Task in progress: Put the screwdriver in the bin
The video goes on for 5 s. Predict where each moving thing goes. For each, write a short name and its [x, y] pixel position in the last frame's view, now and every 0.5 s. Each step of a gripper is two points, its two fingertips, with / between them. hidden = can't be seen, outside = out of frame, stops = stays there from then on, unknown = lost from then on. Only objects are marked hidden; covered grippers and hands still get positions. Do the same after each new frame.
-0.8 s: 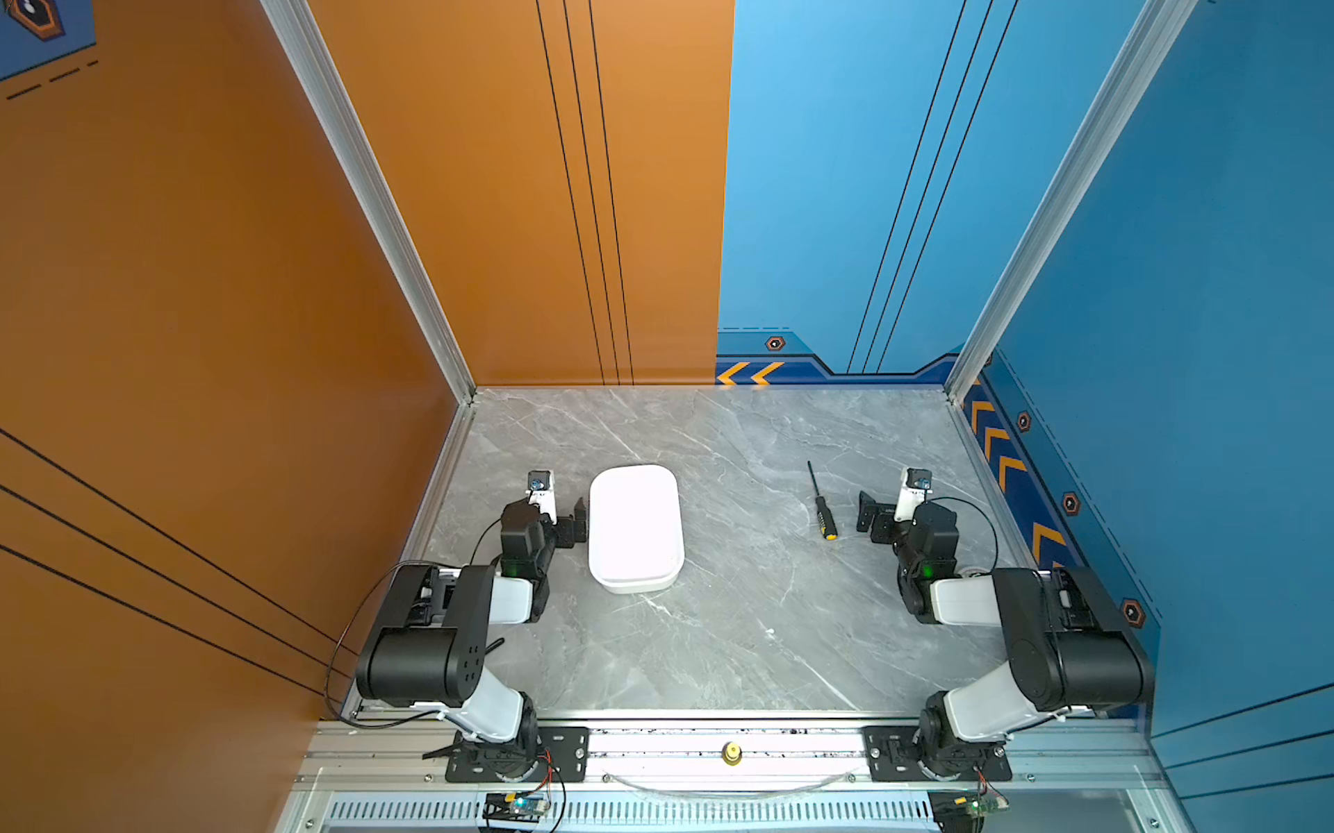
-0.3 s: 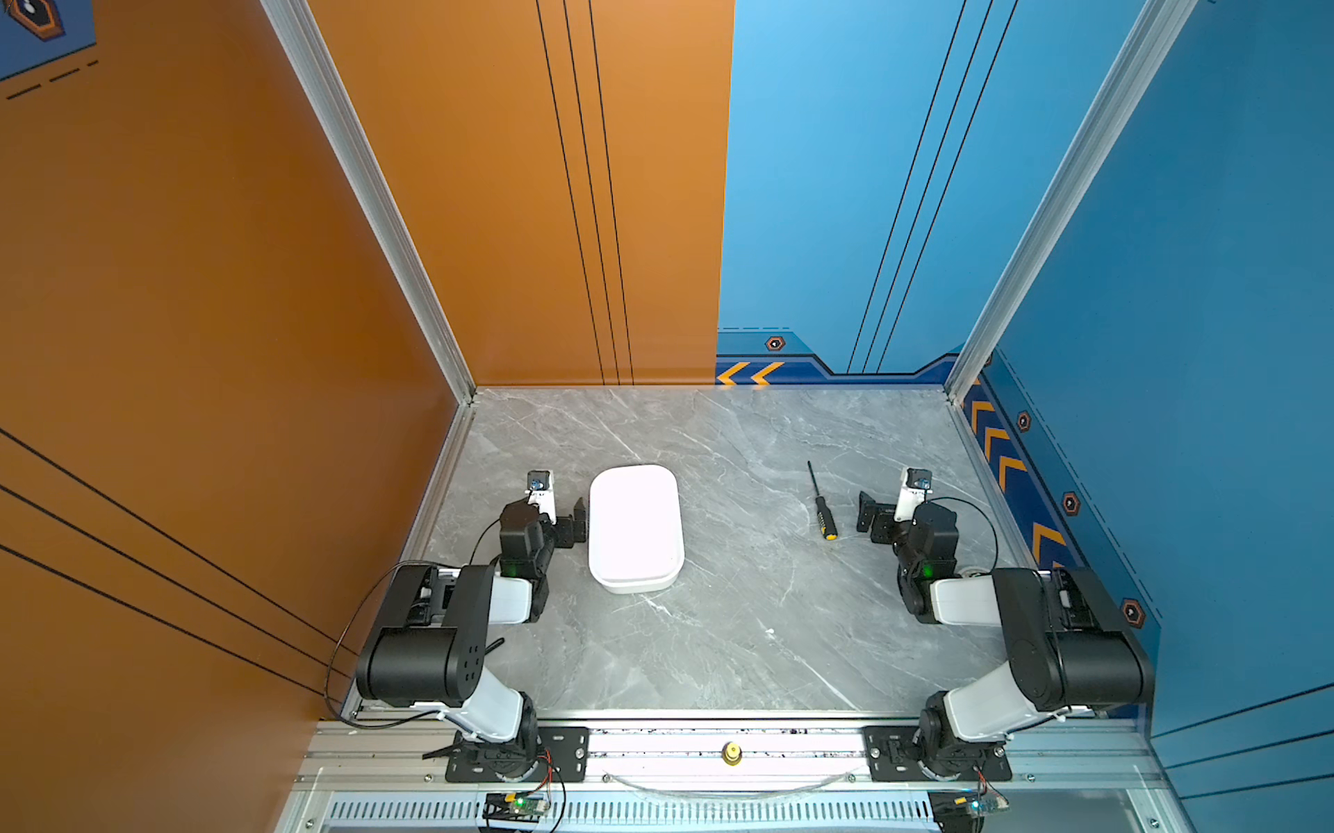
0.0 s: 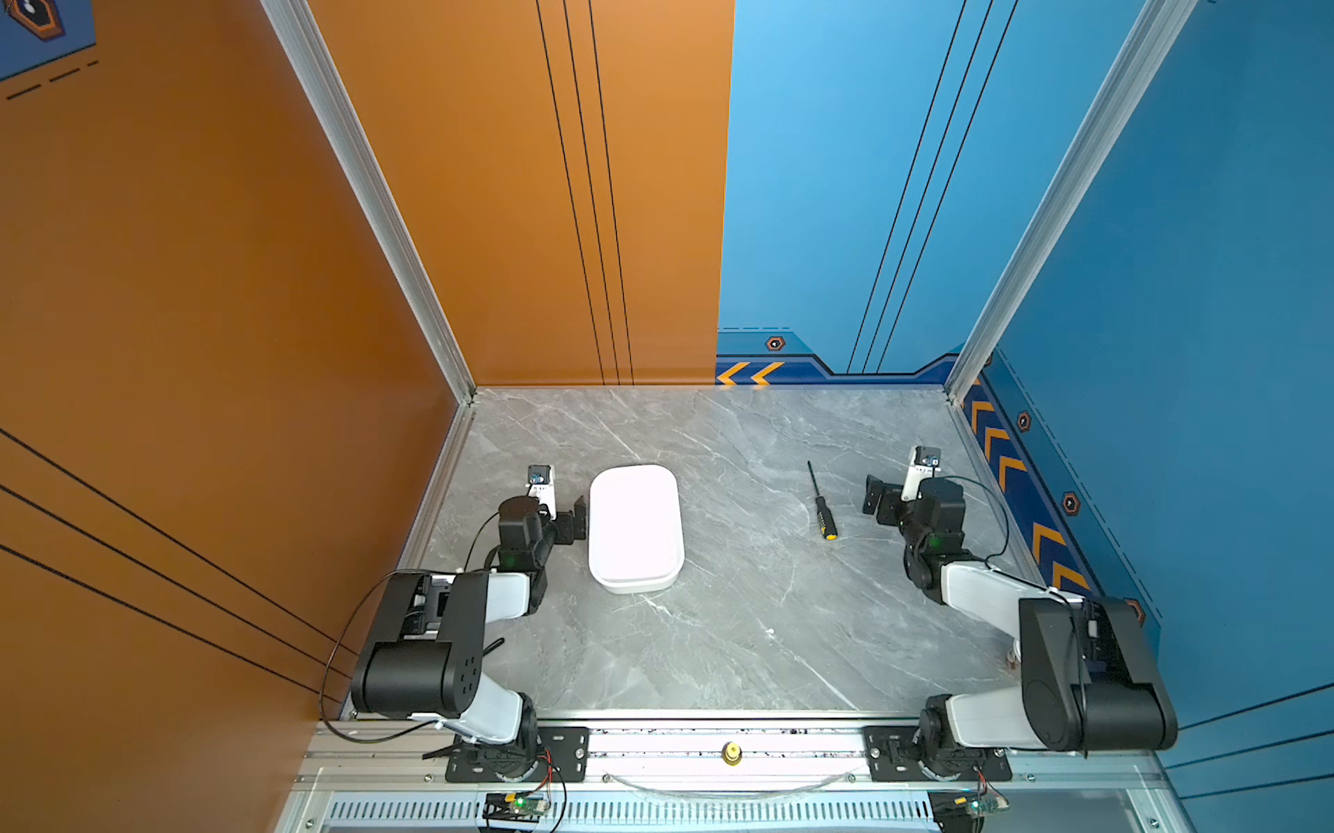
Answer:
white plastic bin: [636, 527] [636, 527] [636, 527] [637, 527] [644, 526] [661, 523] [674, 522] [688, 521] stops
black and yellow screwdriver: [821, 504] [821, 504] [821, 504] [821, 504] [821, 504] [821, 504] [821, 504] [821, 504] [818, 503] [804, 472] [757, 467]
left gripper: [581, 514]/[581, 496] [587, 514]/[587, 496] [581, 525]/[581, 507] [589, 540]/[589, 521] [602, 541]/[604, 522] [619, 528]/[621, 510] [632, 525]/[636, 506] [646, 521]/[650, 502] [615, 506]/[618, 488] [605, 498]/[606, 484] [616, 486]/[615, 476]
right gripper: [867, 494]/[867, 475] [853, 504]/[851, 487] [846, 512]/[844, 494] [844, 517]/[842, 498] [833, 520]/[831, 501] [817, 521]/[814, 504] [813, 522]/[811, 505] [809, 523]/[807, 506] [813, 520]/[811, 506] [799, 494]/[796, 482] [749, 495]/[748, 482]

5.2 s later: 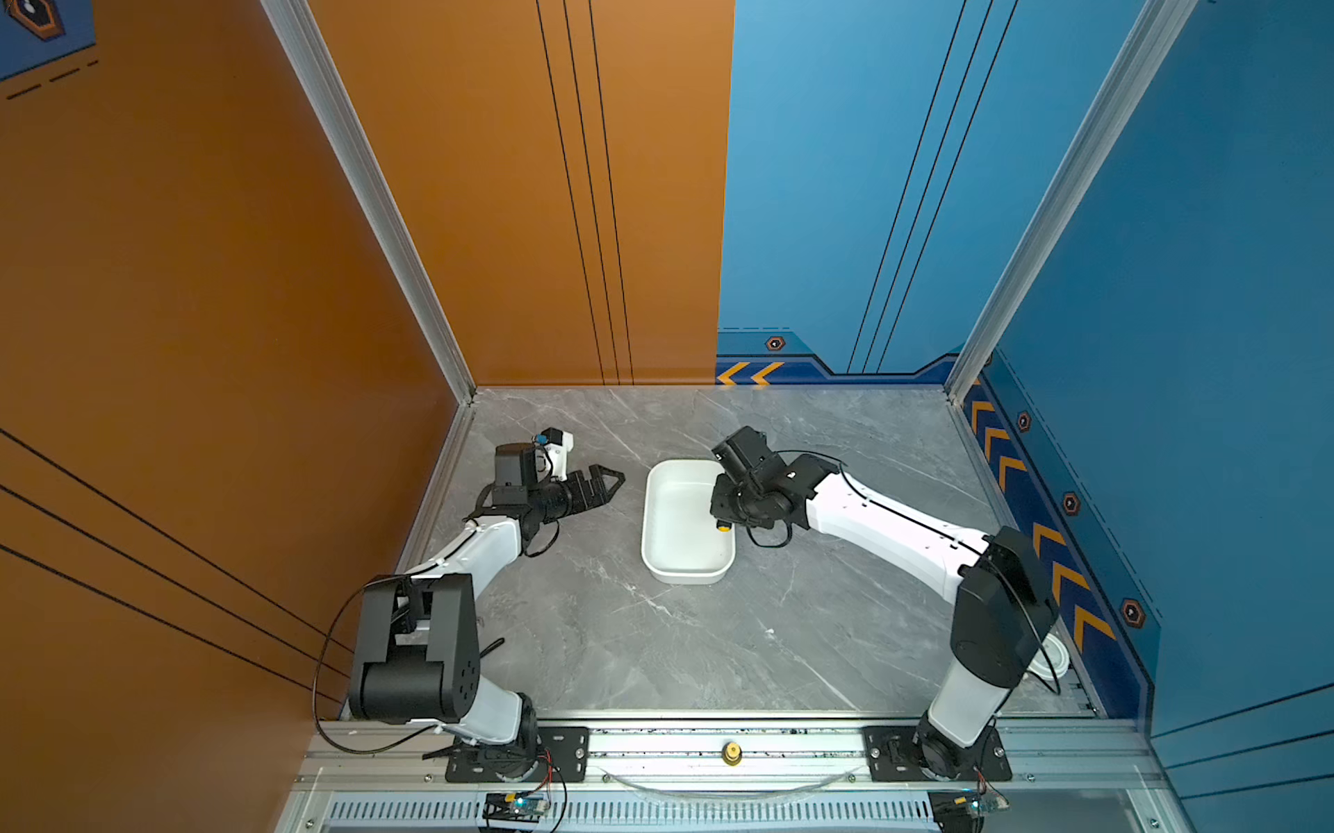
black and yellow screwdriver: [725, 485] [697, 500] [690, 506] [691, 513] [692, 522] [692, 524] stops
left gripper: [623, 481]/[621, 473] [623, 484]/[623, 475] [623, 485]/[623, 477] [623, 485]/[623, 477] [623, 485]/[623, 477] [623, 486]/[623, 477] [623, 487]/[623, 479] [623, 488]/[623, 480] [611, 488]/[612, 477] [586, 489]/[588, 472] [577, 508]/[578, 490]
right gripper: [717, 514]/[717, 502] [687, 529]/[687, 516] [679, 536]/[679, 523] [678, 542]/[678, 530] [679, 549]/[679, 536] [680, 551]/[680, 539] [680, 557]/[680, 544] [679, 556]/[679, 539] [730, 521]/[730, 502] [840, 467]/[838, 447] [858, 504]/[858, 484]

